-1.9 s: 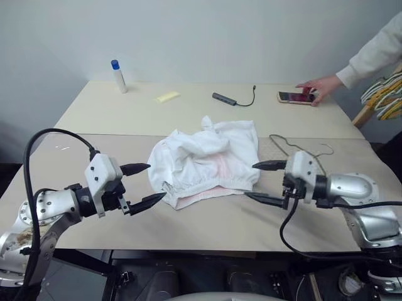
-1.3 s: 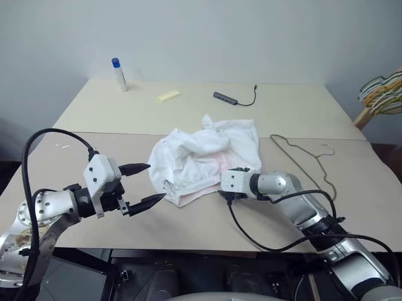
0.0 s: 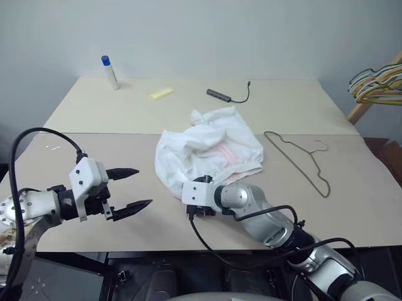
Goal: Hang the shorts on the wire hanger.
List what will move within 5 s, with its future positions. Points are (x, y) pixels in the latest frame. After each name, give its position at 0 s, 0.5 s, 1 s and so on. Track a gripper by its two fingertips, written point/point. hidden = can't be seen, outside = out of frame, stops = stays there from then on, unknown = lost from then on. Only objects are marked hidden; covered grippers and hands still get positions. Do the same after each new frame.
white shorts: (207, 152) (220, 150) (226, 150) (230, 152) (218, 153) (210, 159) (201, 172) (200, 147) (191, 57) (188, 82) (189, 144)
olive green wire hanger: (301, 159) (302, 159) (299, 158) (294, 157) (284, 154) (283, 152) (292, 157) (295, 157) (296, 155) (292, 154) (282, 153)
left gripper: (139, 171)/(153, 200) (146, 166)/(157, 195) (162, 162)/(167, 181) (187, 154)/(188, 158) (158, 164)/(158, 167) (128, 187)/(127, 191) (137, 222)/(135, 226) (141, 200)/(139, 204) outside (129, 70)/(127, 74) (144, 176)/(142, 182)
right gripper: (187, 192)/(187, 195) (224, 184)/(224, 187) (245, 178)/(246, 182) (256, 173)/(257, 177) (252, 173)/(252, 178) (245, 178)/(247, 183) (244, 177)/(247, 182) (244, 133)/(246, 138) (251, 22)/(250, 27) (252, 59)/(251, 65) (243, 147)/(246, 152)

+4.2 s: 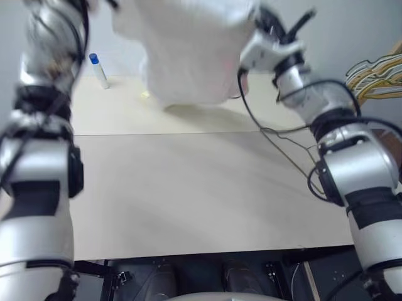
white shorts: (187, 45) (188, 107) (190, 169) (185, 191) (193, 194) (192, 195) (188, 196) (183, 200) (175, 206) (168, 206) (168, 206)
olive green wire hanger: (298, 155) (288, 154) (278, 152) (281, 153) (291, 157) (287, 151) (280, 143) (259, 133) (229, 123) (225, 124) (223, 123)
left gripper: (119, 6)/(117, 9) (135, 112)/(133, 117) (151, 219)/(148, 225) (139, 247)/(136, 264) (130, 164)/(134, 184) (147, 143)/(152, 161) (171, 142)/(176, 158) (186, 136)/(191, 150) (186, 130)/(191, 145) (179, 140)/(182, 163) (180, 145)/(182, 160)
right gripper: (258, 6)/(254, 13) (249, 94)/(249, 100) (240, 182)/(244, 187) (241, 204)/(244, 214) (268, 177)/(264, 194) (284, 165)/(280, 177) (296, 158)/(293, 164) (294, 142)/(292, 145) (279, 121)/(277, 125) (276, 121)/(274, 125) (276, 119)/(273, 123)

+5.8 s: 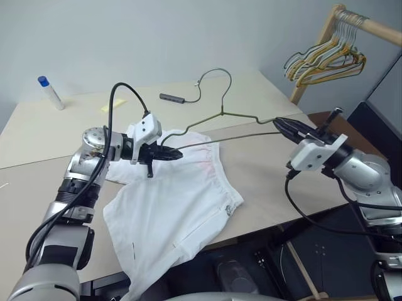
white shorts: (168, 206) (169, 206) (170, 206) (180, 202) (182, 201) (182, 201) (181, 201) (183, 200) (186, 199) (187, 198) (190, 196)
olive green wire hanger: (220, 122) (218, 127) (215, 134) (214, 131) (210, 134) (214, 135) (214, 135) (248, 141) (280, 172) (276, 174) (265, 166)
left gripper: (182, 153)/(183, 156) (179, 154)/(179, 158) (175, 156)/(175, 159) (173, 156)/(174, 159) (170, 157)/(171, 160) (173, 158)/(174, 161) (173, 159)/(174, 162) (156, 131)/(165, 153) (178, 147)/(189, 175) (182, 147)/(193, 177) (177, 146)/(188, 175)
right gripper: (275, 117)/(273, 121) (276, 128)/(272, 143) (276, 142)/(271, 171) (269, 142)/(265, 168) (277, 137)/(274, 164) (256, 134)/(252, 157) (246, 150)/(244, 157) (265, 174)/(264, 177) (281, 205)/(281, 208) (277, 207)/(277, 210) (272, 198)/(272, 200)

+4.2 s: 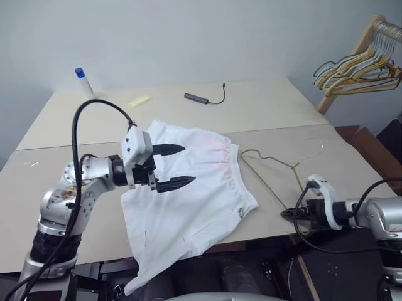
white shorts: (186, 199) (189, 197) (191, 196) (193, 193) (191, 193) (186, 198) (182, 199) (178, 202) (173, 204) (171, 205) (168, 207)
olive green wire hanger: (283, 179) (272, 171) (261, 163) (259, 153) (252, 144) (226, 142) (222, 141) (218, 140) (214, 139) (204, 127) (200, 127)
left gripper: (186, 148)/(196, 177) (180, 147)/(191, 176) (174, 145)/(185, 175) (172, 142)/(184, 172) (173, 131)/(182, 163) (173, 112)/(178, 147) (180, 133)/(182, 157) (182, 146)/(184, 159) (185, 158)/(186, 161) (174, 155)/(176, 158) (171, 156)/(172, 159)
right gripper: (280, 213)/(280, 215) (275, 203)/(275, 206) (270, 194)/(270, 197) (269, 185)/(269, 187) (265, 175)/(265, 177) (251, 166)/(250, 169) (252, 163)/(250, 169) (253, 159)/(251, 170) (254, 156)/(251, 170) (274, 160)/(258, 178) (237, 180)/(227, 189)

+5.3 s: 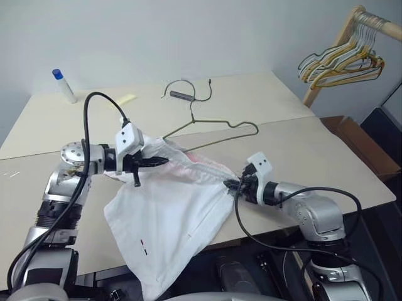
white shorts: (167, 207) (183, 207) (192, 206) (195, 206) (197, 206) (197, 206) (199, 203) stops
olive green wire hanger: (197, 130) (193, 151) (197, 153) (197, 155) (199, 157) (198, 165) (199, 163) (199, 162) stops
left gripper: (168, 159)/(169, 161) (163, 174)/(163, 176) (166, 173)/(167, 176) (167, 174)/(168, 177) (168, 176)/(169, 178) (166, 178)/(166, 180) (167, 176)/(168, 178) (168, 174)/(169, 176) stops
right gripper: (224, 182)/(224, 185) (243, 176)/(244, 179) (254, 173)/(255, 176) (257, 173)/(257, 176) (258, 173)/(259, 176) (257, 172)/(256, 177) (253, 161)/(246, 176) (263, 146)/(251, 169) (244, 152)/(240, 174) (232, 156)/(229, 179) (234, 172)/(232, 176)

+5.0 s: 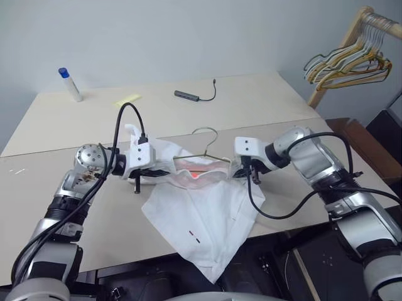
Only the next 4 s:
white shorts: (200, 201) (210, 199) (265, 174) (330, 155) (359, 162) (367, 165) (367, 175) stops
olive green wire hanger: (202, 161) (231, 145) (321, 128) (401, 103) hidden hidden hidden hidden hidden
left gripper: (170, 172)/(170, 174) (154, 107)/(165, 129) (171, 59)/(193, 81) (186, 45)/(208, 67) (182, 54)/(204, 77) (180, 59)/(203, 84) (182, 60)/(203, 87) (182, 64)/(203, 91) (160, 119)/(180, 143)
right gripper: (234, 172)/(232, 176) (252, 181)/(252, 184) (307, 170)/(308, 173) (365, 146)/(366, 150) (390, 150)/(391, 154) (391, 155)/(394, 160) (391, 147)/(384, 156) (393, 114)/(379, 150) (285, 104)/(261, 124)

